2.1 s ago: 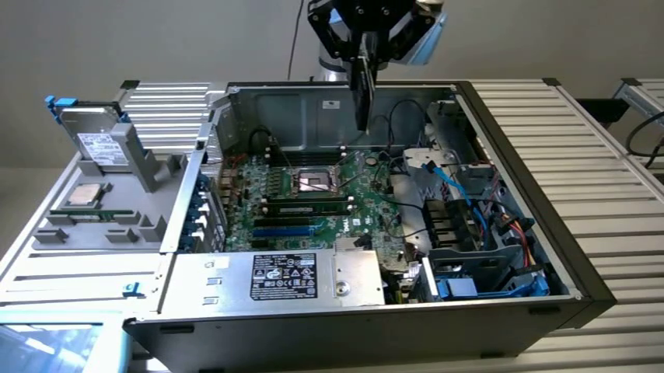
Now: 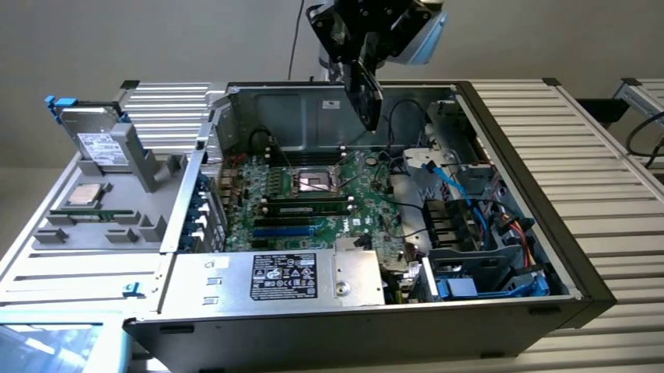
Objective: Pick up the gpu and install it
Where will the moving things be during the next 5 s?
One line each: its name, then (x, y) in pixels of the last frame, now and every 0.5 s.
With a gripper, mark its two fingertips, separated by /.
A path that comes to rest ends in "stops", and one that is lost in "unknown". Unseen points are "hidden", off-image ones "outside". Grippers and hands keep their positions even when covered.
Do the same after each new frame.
graphics card: (358, 82) (356, 82) (355, 82) (352, 83) (351, 84) (350, 84) (349, 85) (348, 86) (347, 87) stops
gripper: (364, 83)/(351, 85) (362, 83)/(349, 85) (360, 83)/(348, 86) (358, 83)/(346, 87) (356, 84)/(345, 88) (355, 84)/(344, 89) (353, 85)/(343, 91) (351, 86)/(343, 92) (352, 87)/(345, 94) (354, 90)/(348, 97) (355, 92)/(349, 99)

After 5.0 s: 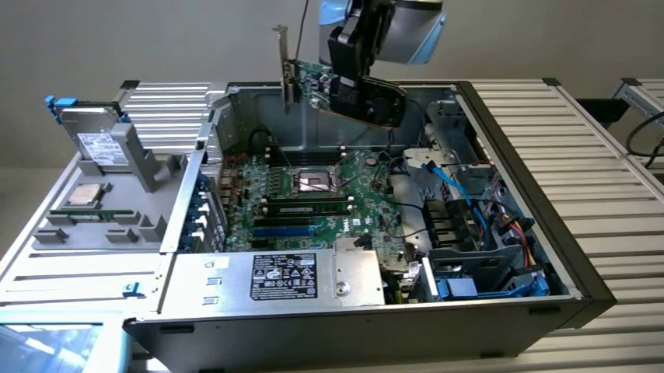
graphics card: (345, 91) (345, 94) (345, 97) (345, 100) (345, 103) (345, 106) (345, 107) (340, 110) (327, 114) (316, 119) (311, 124)
gripper: (355, 92)/(349, 99) (354, 95)/(350, 102) (355, 97)/(352, 105) (356, 100)/(354, 108) (356, 102)/(356, 110) (357, 105)/(357, 113) (356, 105)/(356, 113) (355, 107)/(356, 115) (342, 112)/(343, 120) (326, 118)/(326, 126) (317, 124)/(317, 132)

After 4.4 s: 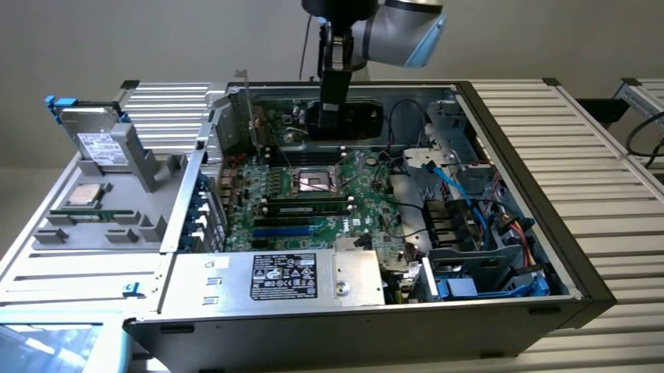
graphics card: (317, 118) (312, 123) (307, 127) (302, 132) (299, 135) (297, 137) (294, 140) (292, 142) (290, 146) (288, 150) (286, 156)
gripper: (328, 117)/(329, 125) (319, 123)/(319, 131) (315, 128)/(315, 136) (313, 131)/(313, 139) (308, 134)/(308, 142) (306, 139)/(306, 147) (306, 139)/(306, 147) (304, 142)/(304, 150) (302, 145)/(302, 153) (300, 148)/(300, 156) (299, 153)/(298, 161)

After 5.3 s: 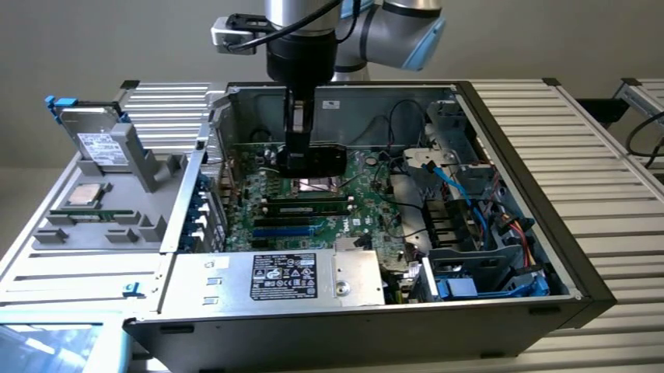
graphics card: (285, 160) (285, 167) (285, 174) (285, 180) (285, 187) (285, 194) (285, 198) (284, 200) (281, 202) (277, 205) (275, 208)
gripper: (298, 157)/(298, 165) (298, 164)/(298, 173) (299, 171)/(298, 180) (299, 177)/(298, 186) (299, 185)/(298, 194) (299, 191)/(298, 201) (299, 195)/(298, 205) (298, 197)/(298, 207) (296, 199)/(295, 209) (294, 203)/(293, 213) (291, 206)/(290, 216)

